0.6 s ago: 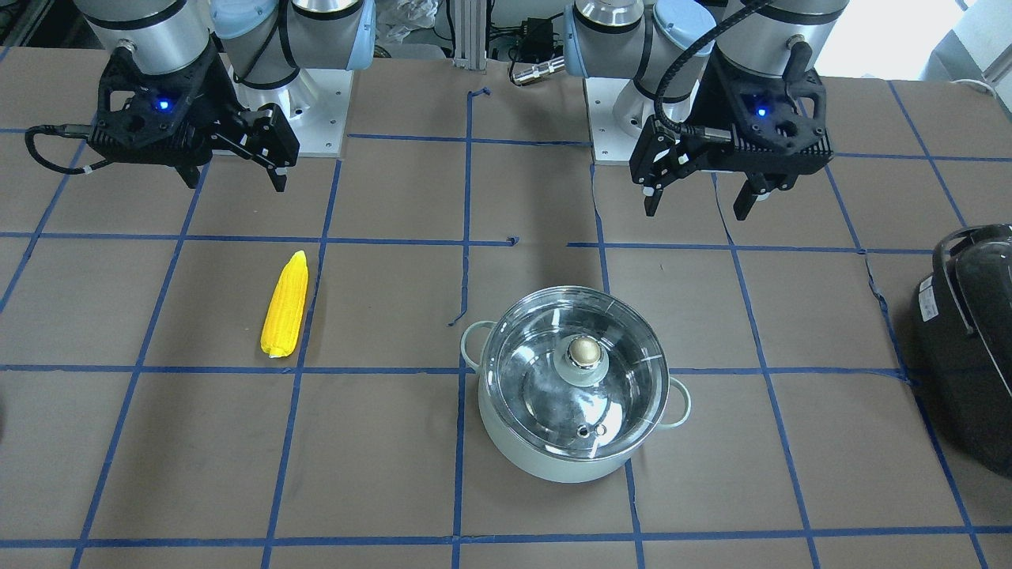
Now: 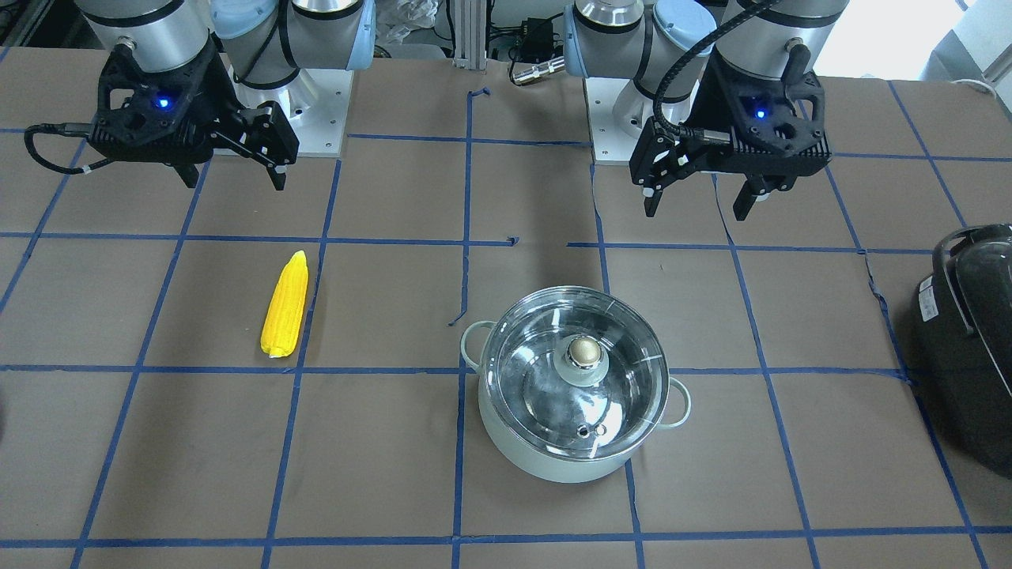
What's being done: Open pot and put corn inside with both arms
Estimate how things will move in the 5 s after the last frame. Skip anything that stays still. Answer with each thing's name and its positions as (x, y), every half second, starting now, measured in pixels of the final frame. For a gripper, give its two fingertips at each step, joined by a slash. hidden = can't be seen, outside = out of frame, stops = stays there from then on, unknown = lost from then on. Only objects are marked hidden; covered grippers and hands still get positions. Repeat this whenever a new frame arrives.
robot's left gripper: (731, 217)/(650, 213) (728, 219)/(647, 214) (727, 219)/(646, 215) (728, 218)/(647, 214) (728, 218)/(647, 214) (724, 229)/(645, 225) (695, 250)/(617, 251) (633, 316)/(558, 317) (615, 348)/(545, 350) (611, 354)/(543, 354) (596, 357)/(556, 356)
robot's right gripper: (280, 186)/(200, 184) (280, 185)/(200, 183) (280, 185)/(200, 183) (280, 186)/(200, 184) (280, 184)/(200, 182) (280, 191)/(207, 187) (294, 252)/(228, 247) (311, 279)/(252, 275) (316, 295)/(259, 292) (314, 309)/(258, 306) (312, 313)/(258, 310)

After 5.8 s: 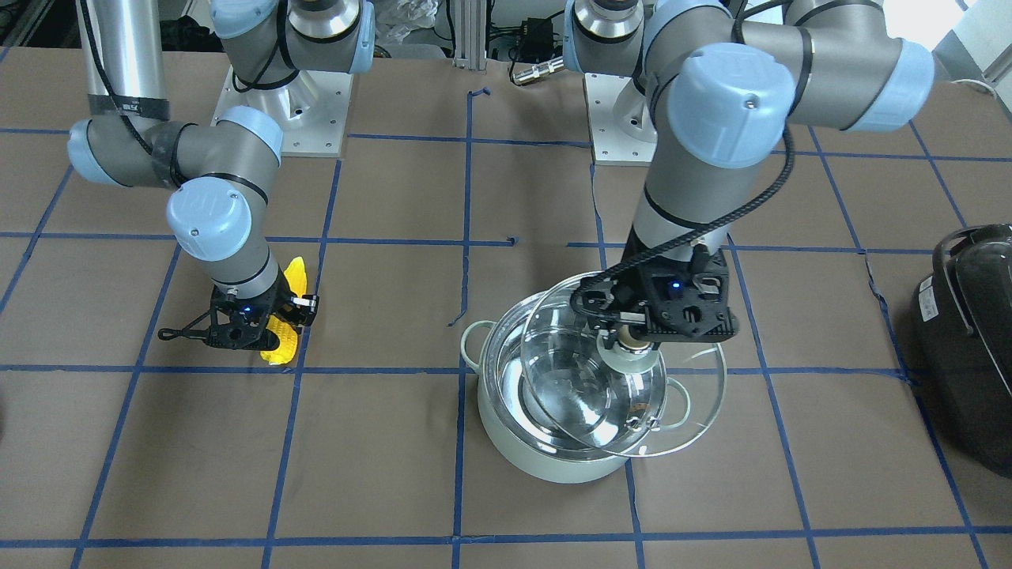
yellow corn cob: (285, 313) (361, 327) (438, 342) (514, 356) (536, 369) (551, 382) (561, 390) stops
glass pot lid with knob: (623, 367) (682, 376) (741, 385) (801, 394) (802, 396) (797, 398) (794, 400) (795, 405) (792, 408) stops
robot's left gripper: (647, 344)/(608, 343) (807, 352)/(769, 352) (846, 369)/(812, 366) (828, 392)/(796, 381) (823, 395)/(792, 387) (820, 395)/(789, 389) (815, 394)/(785, 388) (818, 395)/(787, 388) (855, 391)/(798, 379) (857, 344)/(787, 333) (769, 263)/(689, 253)
robot's right gripper: (299, 328)/(273, 326) (291, 344)/(268, 342) (368, 340)/(341, 334) (525, 363)/(497, 358) (584, 370)/(558, 368) (609, 370)/(551, 374) (598, 359)/(526, 365) (488, 317)/(410, 315) (367, 247)/(291, 238) (294, 194)/(214, 188) (287, 183)/(208, 177)

